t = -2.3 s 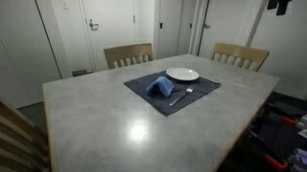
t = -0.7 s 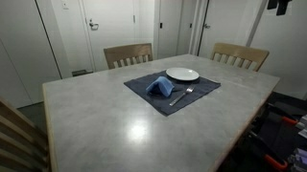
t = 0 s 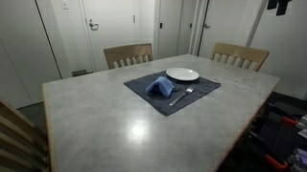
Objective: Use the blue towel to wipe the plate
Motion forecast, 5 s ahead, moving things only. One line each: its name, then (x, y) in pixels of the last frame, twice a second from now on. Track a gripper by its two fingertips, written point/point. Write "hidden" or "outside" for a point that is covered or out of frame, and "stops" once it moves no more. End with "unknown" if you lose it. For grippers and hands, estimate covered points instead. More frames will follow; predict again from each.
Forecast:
gripper: (280, 15)/(273, 9) (265, 14)/(259, 8) (235, 21)/(228, 16) (233, 22)/(225, 17) (225, 24)/(211, 20) (212, 26)/(194, 20) (210, 26)/(190, 22) (197, 28)/(175, 27) (183, 41)/(163, 40) (180, 45)/(160, 44) (177, 47)/(156, 46)

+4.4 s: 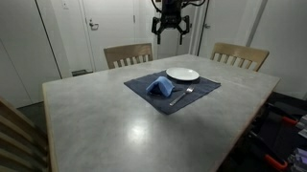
gripper: (180, 45)/(160, 44) (177, 46)/(157, 46) (173, 51)/(152, 51) (170, 60)/(149, 60) (172, 63)/(152, 64) (175, 66)/(154, 68) (175, 72)/(155, 73) (168, 78)/(150, 77) (168, 78)/(150, 76) (169, 80)/(151, 78) (169, 80)/(151, 79)

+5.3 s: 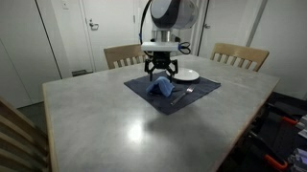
blue towel: (161, 86) (161, 86) (162, 86) (163, 84) (163, 76) (163, 69) (168, 66) (173, 64) (178, 68) (180, 71) (181, 74)
gripper: (170, 82)/(152, 81) (167, 85)/(155, 84) (162, 86)/(160, 86) (162, 82)/(160, 82) (162, 74)/(161, 74) (162, 67)/(161, 66) (166, 62)/(164, 62) (172, 62)/(170, 62) (176, 67)/(175, 67) (177, 71)/(176, 71) (177, 77)/(176, 76)

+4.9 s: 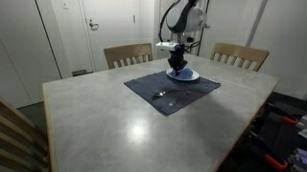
blue towel: (181, 74) (183, 74) (185, 74) (187, 74) (189, 73) (188, 73) (184, 72) (177, 72) (179, 73) (186, 74) (188, 73)
gripper: (177, 76)/(176, 76) (179, 77)/(178, 77) (182, 77)/(181, 77) (184, 76)/(183, 76) (186, 76)/(185, 76) (185, 75)/(184, 75) (181, 74)/(180, 74) (172, 73)/(171, 73) (174, 76)/(173, 76) (183, 79)/(182, 79) (185, 77)/(184, 77)

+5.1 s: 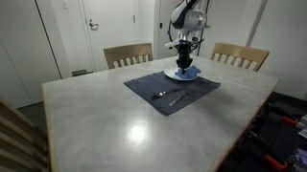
blue towel: (188, 73) (184, 71) (181, 72) (182, 74) (189, 75) (191, 74) (188, 74) (181, 73) stops
gripper: (184, 76)/(183, 76) (179, 73)/(178, 73) (176, 74)/(175, 74) (177, 78)/(176, 78) (185, 79)/(184, 80) (187, 78)/(186, 79) (184, 77)/(183, 77) (176, 76)/(175, 76) (178, 78)/(177, 78) (182, 77)/(182, 77) (180, 74)/(179, 74)

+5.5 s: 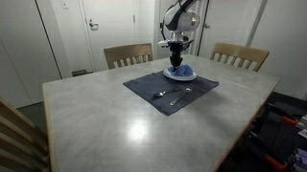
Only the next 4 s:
blue towel: (181, 71) (176, 71) (169, 69) (154, 61) (144, 67) (143, 75) (144, 80) stops
gripper: (176, 73)/(175, 72) (171, 73)/(170, 73) (164, 69)/(164, 69) (151, 55)/(150, 55) (139, 65)/(138, 65) (141, 77)/(140, 77) (143, 80)/(141, 80) (146, 70)/(138, 69) (150, 63)/(136, 61)

